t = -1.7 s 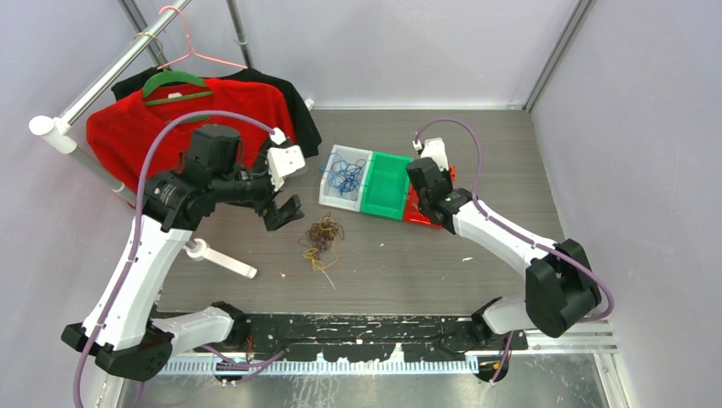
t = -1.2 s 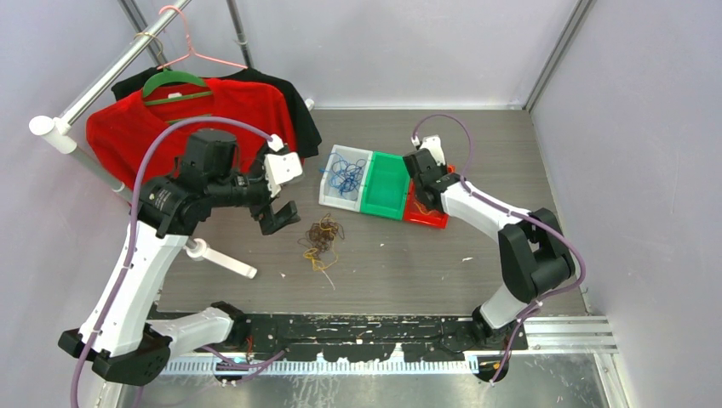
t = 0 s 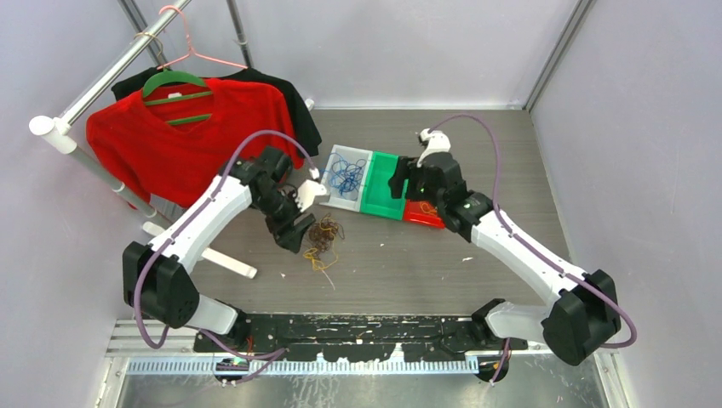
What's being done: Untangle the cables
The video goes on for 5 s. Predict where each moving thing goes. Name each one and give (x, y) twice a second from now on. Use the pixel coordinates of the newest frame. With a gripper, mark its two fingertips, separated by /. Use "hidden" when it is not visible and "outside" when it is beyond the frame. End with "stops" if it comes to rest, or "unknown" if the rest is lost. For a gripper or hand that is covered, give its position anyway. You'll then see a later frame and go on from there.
yellow cable: (320, 250) (322, 250) (320, 242) (309, 223) (298, 205) (298, 192) (298, 179) (299, 185) (298, 183) (295, 183) (292, 195)
thin brown cable: (323, 234) (324, 235) (323, 237) (320, 239) (316, 242) (315, 246) (314, 251) (316, 250) (319, 245) (316, 242) (310, 244)
brown cable bundle: (323, 234) (324, 235) (323, 237) (320, 239) (316, 242) (315, 246) (314, 251) (316, 250) (319, 245) (316, 242) (310, 244)
robot's left gripper: (291, 234)/(298, 250) (300, 250)/(306, 265) (305, 248)/(306, 250) (293, 224)/(294, 225) (289, 198)/(290, 200) (287, 185)/(288, 186) (287, 165)/(288, 166) (286, 174)/(292, 190) (285, 216)/(299, 242) (305, 204)/(312, 214) (307, 203)/(307, 203)
robot's right gripper: (390, 182)/(414, 181) (371, 201)/(388, 200) (367, 200)/(382, 199) (338, 206)/(354, 200) (312, 219)/(325, 205) (290, 216)/(302, 199) (287, 218)/(300, 204) (300, 214)/(300, 214) (294, 190)/(294, 190) (287, 194)/(287, 194) (302, 223)/(307, 204)

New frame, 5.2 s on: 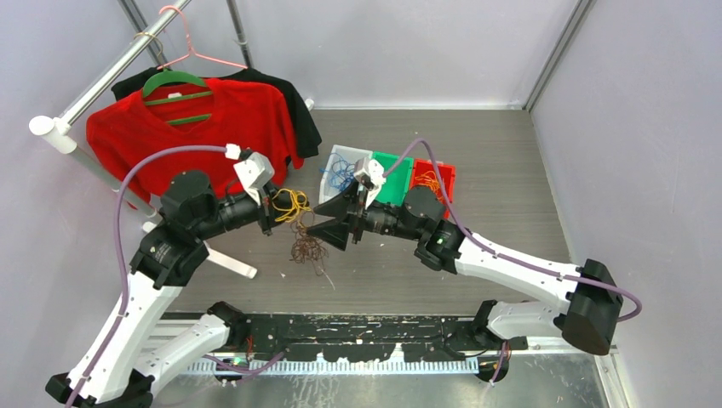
yellow cable: (291, 205) (293, 203) (284, 198) (294, 213) (322, 196) (386, 188) (427, 193) stops
thin brown cable: (307, 247) (306, 244) (304, 258) (303, 261) (303, 261) (303, 261) (303, 261) (303, 261) (303, 262) (303, 263) (308, 249)
brown cable bundle: (307, 247) (306, 244) (304, 258) (303, 261) (303, 261) (303, 261) (303, 261) (303, 261) (303, 262) (303, 264) (309, 250)
robot's left gripper: (308, 198)/(309, 199) (314, 201)/(315, 202) (306, 187)/(307, 188) (310, 216)/(310, 217) (307, 222)/(309, 225) (289, 219)/(306, 250) (283, 211)/(300, 242) (283, 215)/(299, 245) (288, 253)/(294, 268) (302, 249)/(303, 257) (303, 239)/(303, 240)
robot's right gripper: (307, 229)/(313, 210) (288, 221)/(293, 212) (317, 250)/(328, 238) (320, 219)/(332, 190) (303, 209)/(303, 208) (407, 160)/(407, 160) (441, 189)/(443, 189) (430, 176)/(446, 176) (403, 170)/(434, 175) (384, 192)/(405, 192) (342, 222)/(361, 214)

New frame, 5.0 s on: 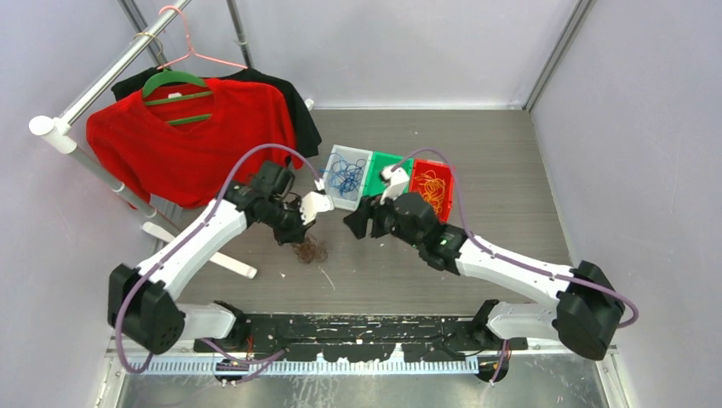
thin brown cable: (308, 249) (299, 255) (301, 255) (306, 262) (317, 241) (329, 218) (308, 188) (282, 172) (278, 161) (280, 150) (285, 148)
brown cable bundle: (309, 250) (299, 256) (301, 256) (306, 268) (324, 256) (343, 242) (344, 247) (348, 246) (348, 249) (347, 254) (347, 258)
robot's left gripper: (303, 240)/(303, 241) (298, 242)/(299, 242) (303, 241)/(304, 241) (317, 229)/(317, 230) (318, 207)/(318, 208) (298, 161)/(298, 162) (238, 73)/(240, 74) outside outside outside (232, 44)/(234, 45)
robot's right gripper: (345, 219)/(364, 212) (307, 249)/(325, 233) (299, 247)/(317, 231) (296, 242)/(315, 226) (321, 253)/(339, 241) (332, 256)/(348, 247) (336, 259)/(350, 252) (339, 261)/(352, 255) (340, 263)/(354, 257) (329, 262)/(347, 249) (313, 242)/(336, 219)

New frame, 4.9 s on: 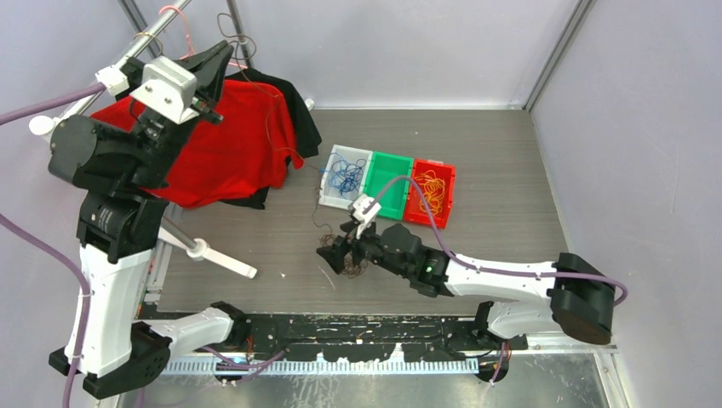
thin brown cable: (282, 141) (299, 183) (316, 225) (324, 248) (322, 249) (320, 248) (318, 250) (314, 263) (311, 276) stops
robot's left gripper: (228, 41)/(230, 43) (222, 54)/(224, 55) (270, 171)/(275, 176) (297, 217)/(306, 238) (308, 224)/(320, 242) (308, 224)/(320, 241) (304, 218)/(304, 219) (292, 218)/(292, 220) (270, 171)/(271, 173) (293, 195)/(301, 215) (301, 231)/(317, 256)
robot's right gripper: (318, 249)/(339, 226) (319, 208)/(327, 201) (320, 200)/(320, 200) (317, 216)/(317, 216) (318, 201)/(318, 201) (314, 203)/(314, 203) (316, 211)/(316, 211) (306, 214)/(306, 214) (316, 239)/(316, 239) (318, 236)/(318, 236) (319, 220)/(319, 220)

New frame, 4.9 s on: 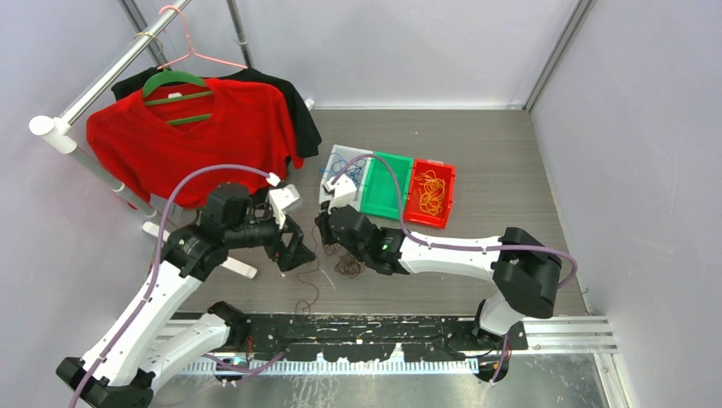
thin brown cable: (308, 280) (309, 281) (306, 264) (304, 240) (300, 186) (340, 149) (372, 137) (385, 155) (387, 171) (388, 181) (388, 186)
robot's left gripper: (301, 229)/(316, 255) (307, 237)/(323, 255) (308, 219)/(309, 220) (303, 208)/(303, 209) (287, 159)/(288, 160) (333, 123)/(333, 124) (374, 110)/(375, 111) (388, 124)/(389, 124) (389, 154)/(389, 155) (384, 177)/(384, 178) (389, 175)/(394, 184)
robot's right gripper: (317, 220)/(318, 219) (320, 220)/(320, 220) (318, 225)/(325, 223) (314, 227)/(325, 223) (327, 247)/(335, 243) (340, 213)/(352, 210) (399, 186)/(408, 187) (433, 193)/(440, 196) stops

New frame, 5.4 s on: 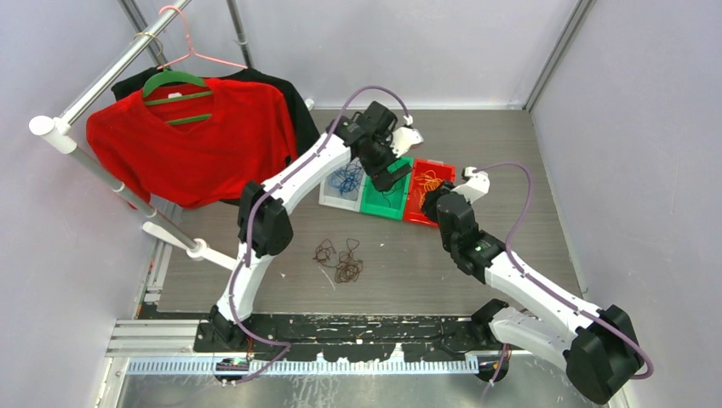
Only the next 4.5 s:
brown cable bundle: (341, 260) (341, 260) (341, 260) (341, 260) (337, 254) (332, 249) stops
robot's left gripper: (374, 162)/(389, 188) (305, 221)/(315, 243) (313, 236)/(323, 250) (318, 249)/(318, 249) (317, 214)/(318, 214) (310, 212)/(310, 212) (306, 210)/(307, 211) (307, 203)/(307, 203) stops
robot's right gripper: (428, 193)/(438, 197) (396, 208)/(408, 210) (390, 209)/(399, 210) (390, 207)/(397, 208) (356, 210)/(372, 205) (319, 220)/(335, 207) (320, 222)/(335, 209) (324, 228)/(339, 213) (317, 204)/(328, 198) (327, 209)/(338, 204)

